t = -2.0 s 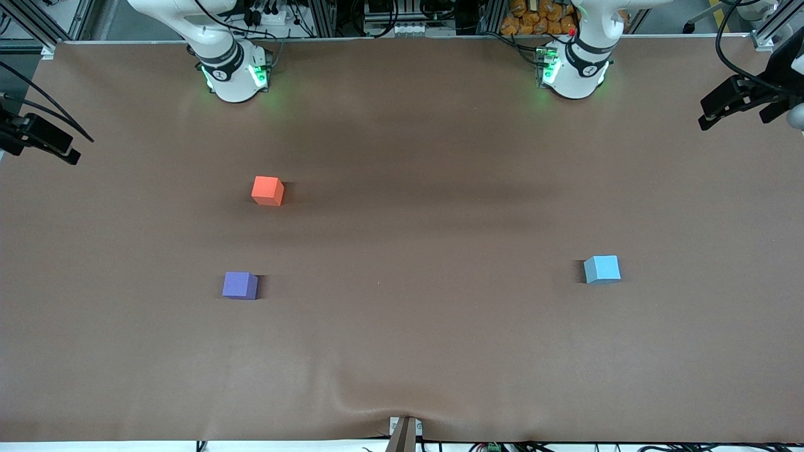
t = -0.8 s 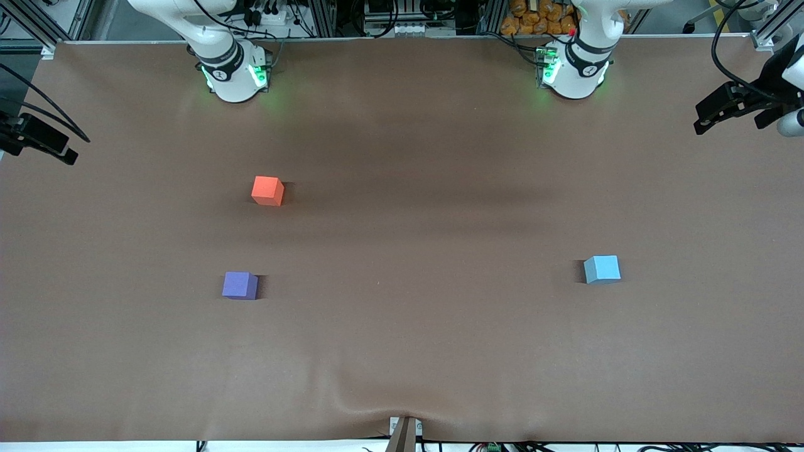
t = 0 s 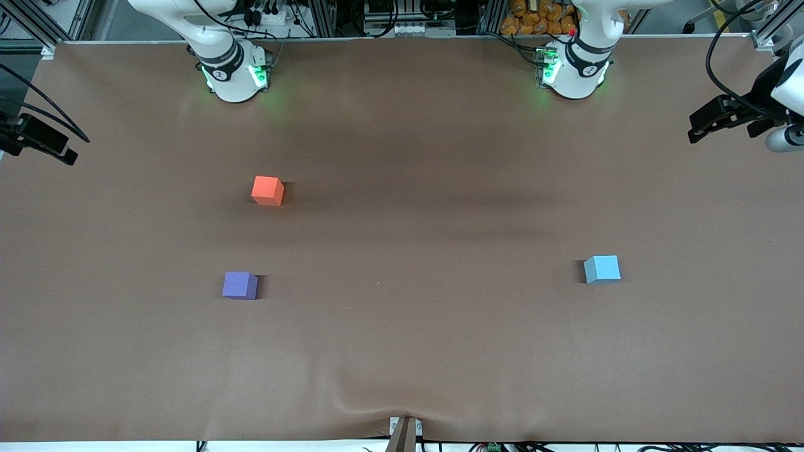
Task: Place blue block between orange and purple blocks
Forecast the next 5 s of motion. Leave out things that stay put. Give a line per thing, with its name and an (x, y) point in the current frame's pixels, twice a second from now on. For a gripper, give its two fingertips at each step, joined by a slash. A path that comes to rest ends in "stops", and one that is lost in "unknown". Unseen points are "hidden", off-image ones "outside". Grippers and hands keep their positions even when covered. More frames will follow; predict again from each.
blue block: (602, 269) (602, 269) (602, 269) (602, 269) (602, 269) (602, 269) (602, 269) (602, 269) (602, 269) (597, 270) (554, 269)
robot's left gripper: (692, 139)/(746, 133) (687, 147)/(740, 141) (677, 170)/(728, 165) (658, 215)/(704, 211) (636, 250)/(679, 247) (617, 267)/(656, 263) (598, 268)/(632, 264) (593, 267)/(626, 263) (593, 268)/(625, 264) (591, 268)/(614, 265) (551, 268)/(570, 267)

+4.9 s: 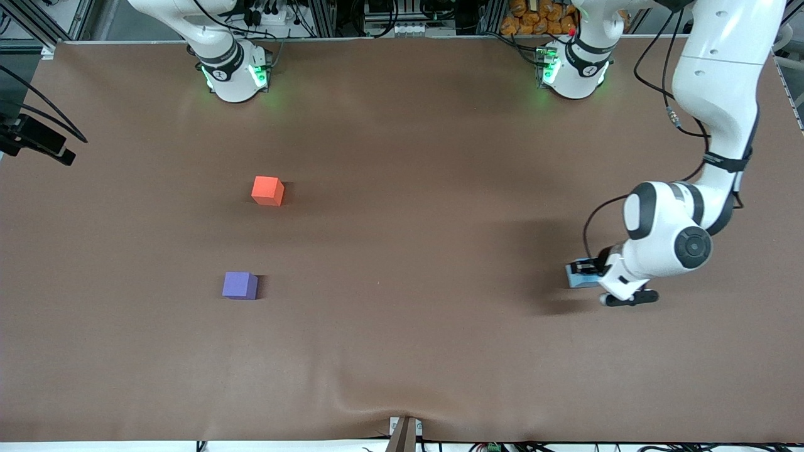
blue block: (583, 274) (484, 258) (436, 243) (392, 227) (357, 215) (357, 215) (357, 215) (357, 215) (357, 215) (345, 219) (310, 229)
robot's left gripper: (573, 270)/(592, 268) (474, 249)/(493, 251) (374, 194)/(393, 196) (353, 194)/(371, 197) (346, 204)/(380, 209) (419, 201)/(464, 205) (571, 159)/(626, 164) (677, 141)/(730, 137) (660, 150)/(712, 147) (658, 149)/(710, 147) (670, 148)/(723, 147)
robot's right gripper: (20, 152)/(71, 160) (20, 152)/(71, 160) (21, 152)/(71, 160) (22, 152)/(72, 161) (33, 161)/(82, 169) (133, 180)/(180, 179) (261, 212)/(300, 203) (323, 220)/(358, 215) (341, 221)/(373, 216) (346, 219)/(365, 217) (280, 243)/(300, 244)

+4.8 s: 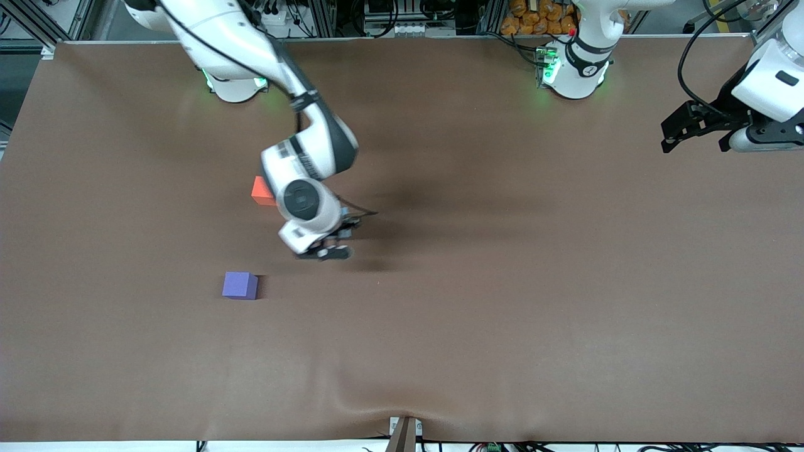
blue block: (335, 223) (278, 236) (253, 241) stops
robot's left gripper: (666, 149)/(718, 147) (668, 148)/(721, 147) (661, 154)/(713, 154) (658, 157)/(710, 157) (656, 161)/(708, 161) stops
robot's right gripper: (326, 226)/(346, 226) (249, 248)/(268, 251) (237, 246)/(255, 248) (231, 245)/(248, 247) (239, 242)/(257, 244) (235, 241)/(259, 244) (170, 251)/(207, 256) (74, 211)/(119, 218) (5, 148)/(60, 154) (22, 150)/(76, 157) (19, 150)/(73, 157)

